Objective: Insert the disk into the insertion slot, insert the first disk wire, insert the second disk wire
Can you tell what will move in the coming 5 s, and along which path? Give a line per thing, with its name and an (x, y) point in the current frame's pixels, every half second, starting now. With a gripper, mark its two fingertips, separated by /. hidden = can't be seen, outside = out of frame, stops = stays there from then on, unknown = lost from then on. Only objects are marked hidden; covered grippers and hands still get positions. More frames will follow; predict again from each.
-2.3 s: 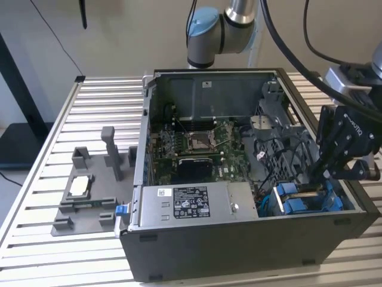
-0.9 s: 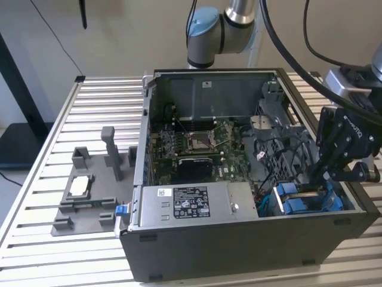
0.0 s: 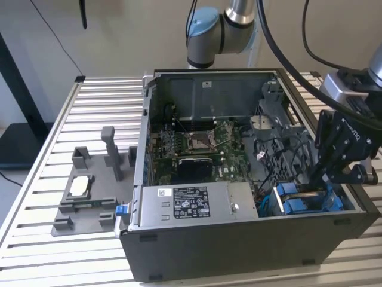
black Robotiq gripper: (309, 182)/(312, 185) (309, 182)/(312, 186) (309, 180)/(313, 187) (309, 177)/(316, 189) (314, 166)/(322, 180) (319, 156)/(327, 170) (324, 147)/(332, 160) (322, 142)/(330, 156) (317, 138)/(325, 151) (310, 133)/(318, 147) (302, 131)/(309, 144)

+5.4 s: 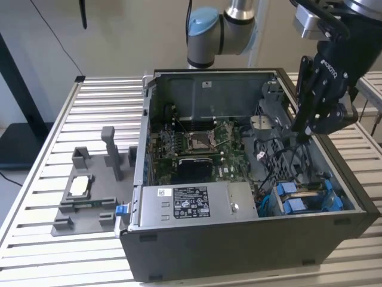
black Robotiq gripper: (295, 129)/(301, 142) (288, 130)/(294, 143) (282, 131)/(288, 144) (281, 132)/(287, 145) (280, 133)/(286, 145) (280, 135)/(286, 146) (281, 138)/(286, 146) (282, 141)/(286, 147) (283, 143)/(286, 147) (282, 143)/(287, 149) (282, 142)/(287, 150)

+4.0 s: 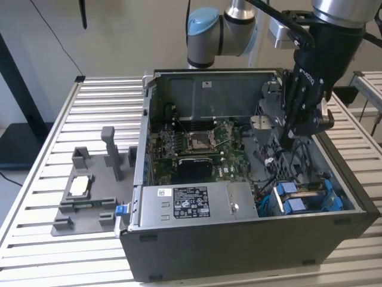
black Robotiq gripper: (283, 143)/(286, 147) (282, 143)/(287, 149) (282, 142)/(287, 150) (281, 141)/(288, 152) (281, 140)/(289, 153) (281, 140)/(289, 154) (281, 140)/(290, 154) (281, 140)/(290, 153) stops

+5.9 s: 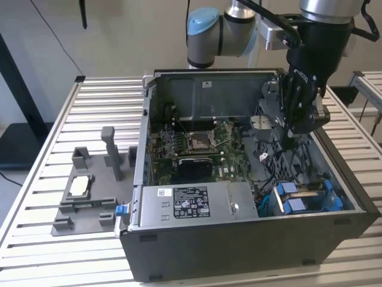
black Robotiq gripper: (285, 145)/(288, 149) (285, 145)/(288, 149) (285, 145)/(288, 149) (286, 144)/(290, 148) (286, 141)/(291, 147) (285, 139)/(292, 147) (285, 140)/(292, 148) (284, 140)/(291, 148) (282, 139)/(289, 148) stops

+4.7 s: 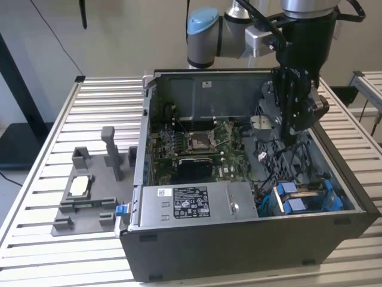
black cable with white connector: (276, 145) (276, 145) (276, 145) (276, 145) (277, 145) (278, 146) (279, 146) (280, 147) (281, 149) (282, 150) (282, 151)
black Robotiq gripper: (282, 137)/(289, 145) (280, 138)/(287, 146) (279, 138)/(286, 146) (279, 139)/(286, 146) (281, 141)/(286, 146) (283, 144)/(287, 148) (284, 146)/(289, 150) (286, 148)/(290, 152) (288, 151)/(292, 154) (290, 154)/(294, 158) (291, 157)/(295, 161)

